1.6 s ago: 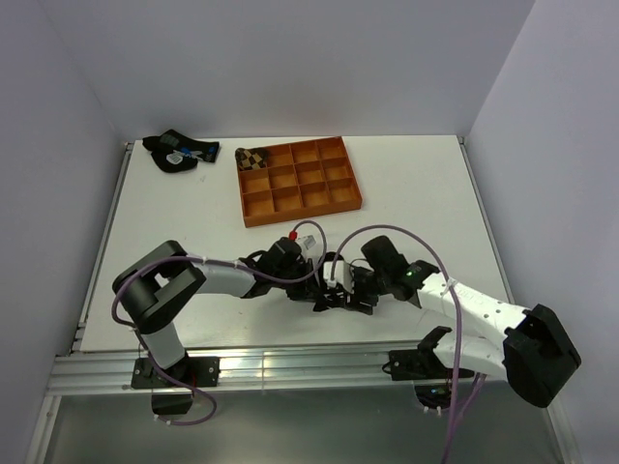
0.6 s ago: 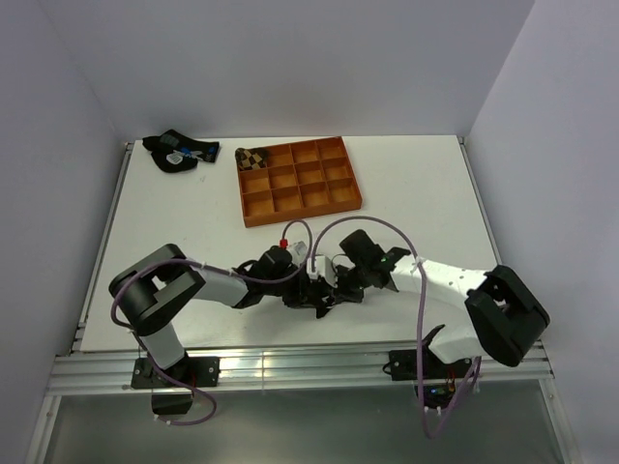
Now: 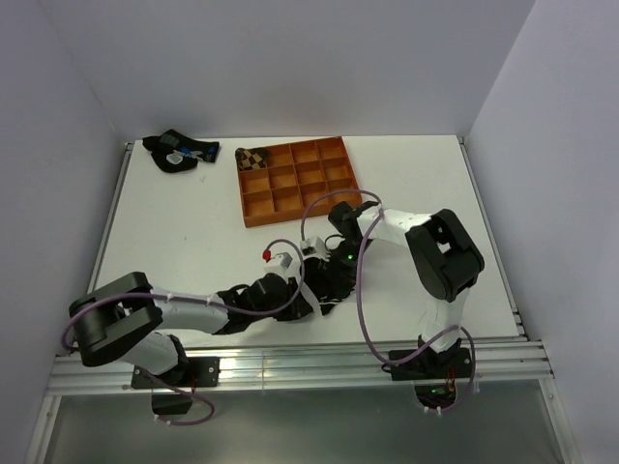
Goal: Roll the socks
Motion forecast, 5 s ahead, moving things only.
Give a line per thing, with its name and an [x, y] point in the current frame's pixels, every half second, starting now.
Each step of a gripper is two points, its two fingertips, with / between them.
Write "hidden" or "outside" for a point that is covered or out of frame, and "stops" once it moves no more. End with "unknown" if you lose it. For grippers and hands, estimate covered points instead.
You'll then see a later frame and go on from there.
robot's left gripper: [306, 308]/[312, 308] [320, 305]/[335, 313] [321, 302]/[335, 315] [329, 304]/[339, 315] [327, 300]/[335, 307] [334, 304]/[335, 306] [331, 307]/[332, 308] [327, 308]/[329, 308] [325, 316]/[326, 316] stops
robot's right gripper: [338, 297]/[338, 297] [336, 302]/[336, 301] [336, 304]/[337, 303] [336, 304]/[337, 303] [336, 304]/[337, 303] [337, 300]/[342, 292] [350, 256]/[360, 246] [361, 269]/[367, 255] [350, 305]/[348, 286] [339, 323]/[334, 305] [334, 317]/[331, 308]

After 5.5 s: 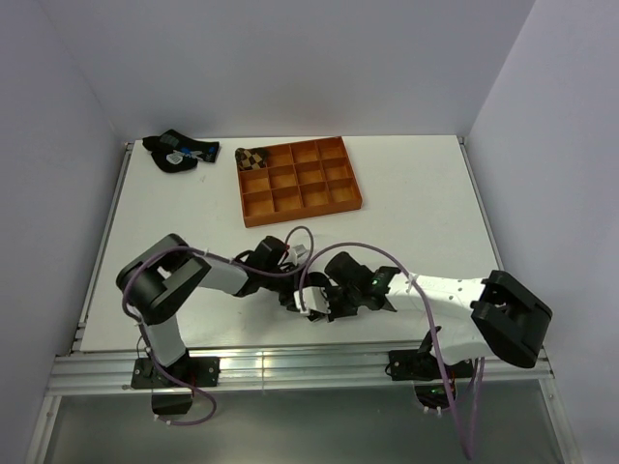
black sock with white stripes: [319, 295] [322, 296] [324, 293] [328, 292] [332, 293] [333, 294] [333, 294] [335, 294] [340, 294] [344, 295] [342, 300]
robot's left gripper: [317, 311]/[322, 308] [290, 287]/[294, 284] [286, 285]/[292, 284] [314, 288]/[326, 295] [329, 301]/[340, 311] [326, 303]/[337, 312] [324, 298]/[334, 307] [323, 298]/[333, 309] [328, 300]/[337, 310] [341, 306]/[341, 306] [343, 311]/[343, 311]
robot's right gripper: [329, 311]/[329, 310] [331, 313]/[331, 312] [331, 301]/[331, 300] [334, 307]/[334, 306] [335, 306]/[335, 306] [335, 305]/[336, 305] [336, 304]/[336, 304] [340, 305]/[340, 304] [343, 305]/[343, 305] [348, 306]/[349, 305] [347, 280]/[350, 274]

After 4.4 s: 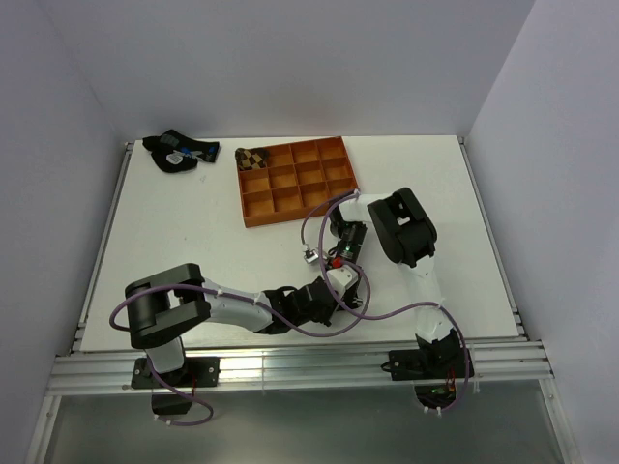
black sock with white stripes: [344, 294] [343, 299] [341, 304] [339, 310] [339, 310] [338, 310] [336, 308] [334, 305] [332, 296] stops
robot's left gripper: [339, 305]/[339, 305] [343, 309]/[343, 309] [340, 317]/[340, 317] [335, 324]/[335, 324] [336, 322]/[336, 322] [336, 317]/[336, 317] [332, 315]/[336, 312] [312, 298]/[319, 295] [296, 284]/[304, 284] [319, 277]/[331, 285] [326, 290]/[337, 300]
robot's right gripper: [347, 305]/[348, 304] [345, 288]/[348, 282] [360, 268]/[365, 260] [359, 293]/[361, 279] [352, 318]/[349, 300] [348, 327]/[344, 311] [342, 316]/[342, 312] [338, 315]/[338, 311] [338, 301]/[337, 298] stops

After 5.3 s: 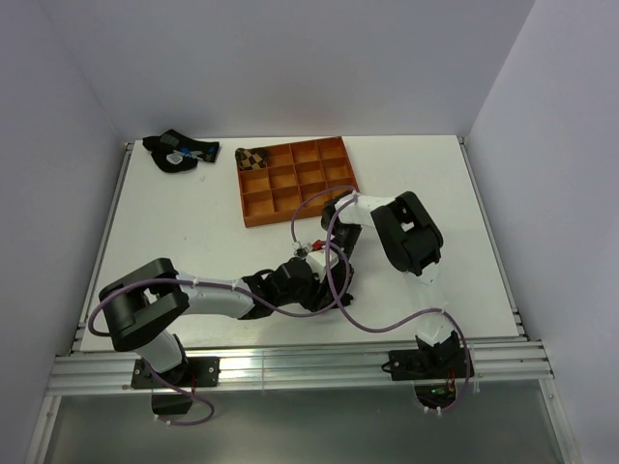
black sock with white stripes: [334, 295] [334, 295] [331, 295] [329, 297] [327, 299] [326, 302] [324, 303] [322, 302] [322, 300] [325, 299] [328, 299]
robot's left gripper: [322, 289]/[332, 298] [330, 296]/[330, 296] [329, 293]/[329, 293] [326, 292]/[326, 292] [326, 294]/[326, 294] [324, 304]/[324, 304] [320, 305]/[320, 305] [311, 299]/[317, 297] [286, 291]/[294, 288] [298, 291]/[309, 293] [307, 303]/[321, 302]
robot's right gripper: [337, 303]/[337, 302] [338, 303]/[338, 300] [344, 284]/[346, 276] [360, 281]/[362, 269] [352, 297]/[352, 279] [342, 309]/[339, 292] [335, 315]/[332, 302] [329, 309]/[328, 305] [333, 304]/[332, 301] stops

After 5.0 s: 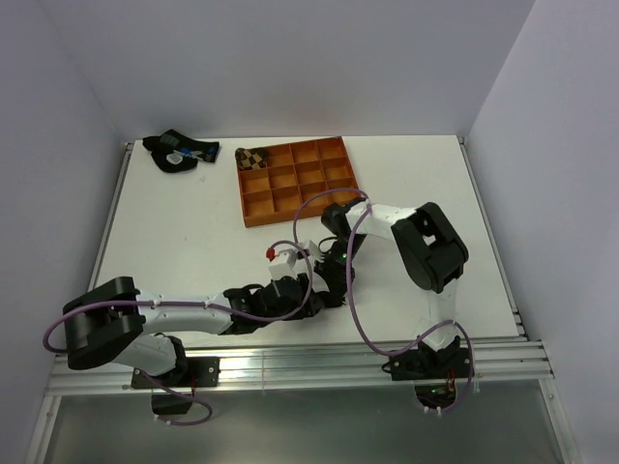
black sock with white stripes: [328, 299] [327, 300] [328, 301] [330, 300] [332, 299] [333, 297] [325, 298] [295, 211] [271, 172] [261, 177] [258, 181]
robot's left gripper: [308, 304]/[322, 302] [310, 312]/[324, 302] [316, 307]/[327, 296] [319, 304]/[328, 294] [323, 301]/[330, 293] [330, 292]/[331, 291] [322, 290]/[322, 289] [292, 203]/[292, 203] [254, 152]/[255, 152] [260, 170]/[260, 170] [256, 181]/[256, 181]
robot's right gripper: [335, 302]/[335, 300] [335, 303]/[335, 301] [334, 304]/[335, 303] [337, 304]/[338, 303] [339, 305]/[340, 305] [342, 305]/[345, 302] [367, 249]/[377, 239] [388, 236]/[404, 221] [395, 238]/[413, 223] [395, 246]/[412, 231] [394, 250]/[410, 235]

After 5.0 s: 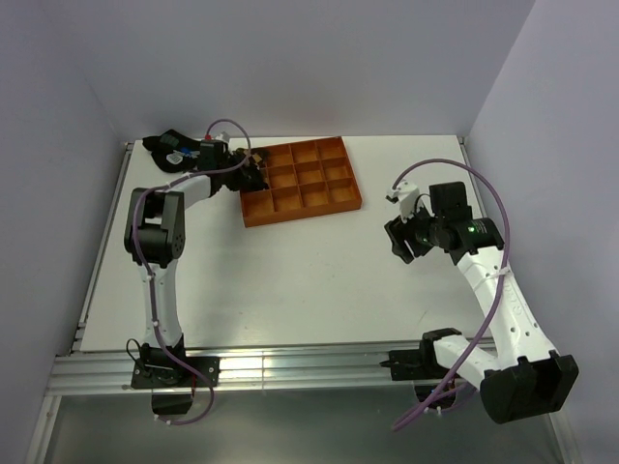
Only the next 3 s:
black sock with white stripes: [257, 182] [252, 181] [249, 181] [246, 182] [243, 183] [242, 182] hidden
robot's left gripper: [256, 181]/[256, 181] [252, 183]/[253, 183] [246, 186]/[246, 186] [241, 187]/[248, 186] [236, 188]/[251, 184] [232, 173]/[248, 168] [248, 182]/[266, 180]

